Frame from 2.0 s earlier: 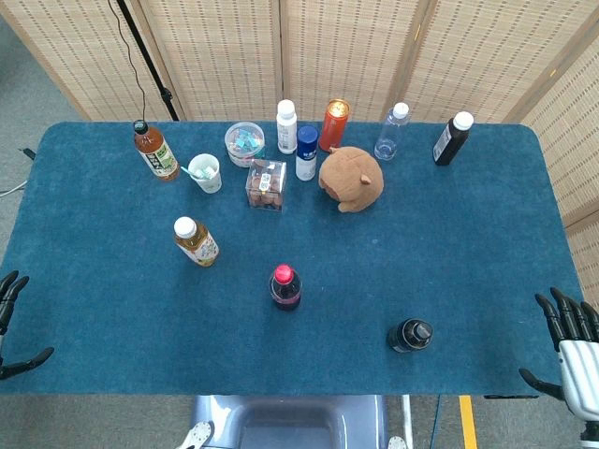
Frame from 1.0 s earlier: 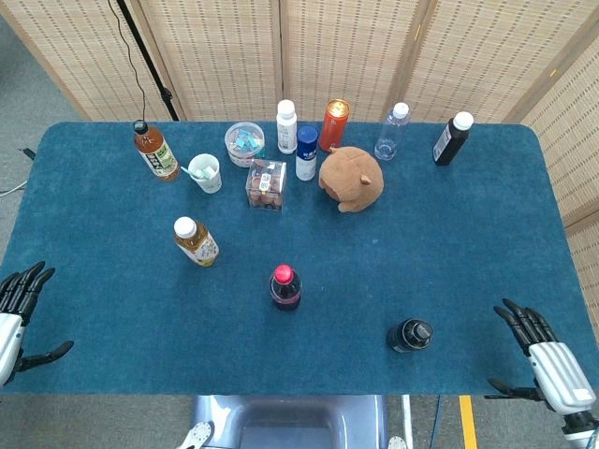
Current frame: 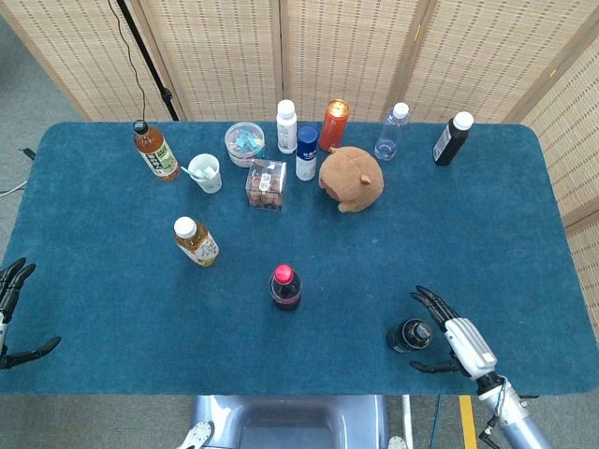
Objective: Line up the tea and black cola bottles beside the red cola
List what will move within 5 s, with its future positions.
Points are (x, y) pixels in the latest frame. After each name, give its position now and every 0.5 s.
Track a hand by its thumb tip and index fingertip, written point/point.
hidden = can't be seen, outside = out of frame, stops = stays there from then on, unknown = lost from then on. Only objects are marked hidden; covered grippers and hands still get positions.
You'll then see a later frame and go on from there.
black cola bottle: (410, 336) (408, 334) (392, 321) (357, 303) (330, 300) (323, 295) (317, 293) stops
left robot hand: (61, 338)/(36, 266) (60, 338)/(33, 265) (60, 338)/(34, 265) (60, 338)/(35, 265) (57, 335)/(31, 261) (55, 333)/(27, 259) (55, 332)/(28, 258) (55, 332)/(28, 258) (55, 333)/(28, 259) (53, 332)/(24, 257) (62, 314)/(34, 240)
right robot hand: (410, 363)/(411, 294) (402, 354)/(401, 309) (382, 335)/(386, 304) (342, 317)/(351, 286) (322, 317)/(326, 283) (316, 313)/(319, 279) (310, 309)/(313, 276) (313, 309)/(314, 275) (316, 311)/(310, 267) (328, 321)/(319, 254) (410, 324)/(402, 257)

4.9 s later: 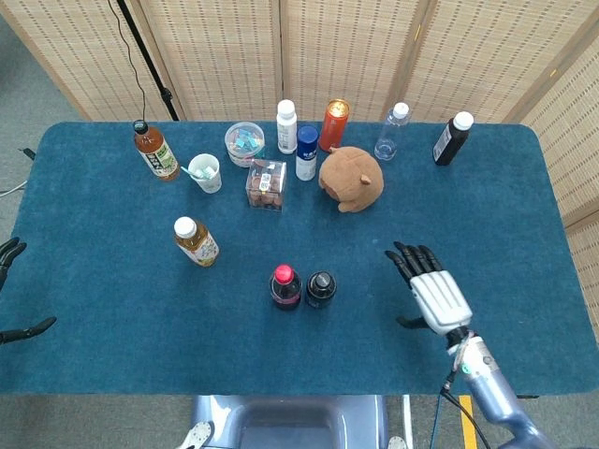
tea bottle with white cap: (197, 241) (197, 241) (197, 241) (197, 241) (197, 242) (193, 244) (226, 288) (235, 288) (244, 290) stops
left robot hand: (55, 319)/(26, 244) (88, 294)/(64, 224) (141, 278)/(125, 211) (181, 268)/(168, 204) (205, 256)/(200, 213) (206, 254)/(204, 230) (236, 302)/(242, 277) (245, 302)/(251, 277) (254, 304)/(260, 279) (253, 309)/(261, 254) (230, 309)/(234, 241)
right robot hand: (397, 319)/(386, 253) (463, 345)/(465, 276) (475, 349)/(482, 279) stops

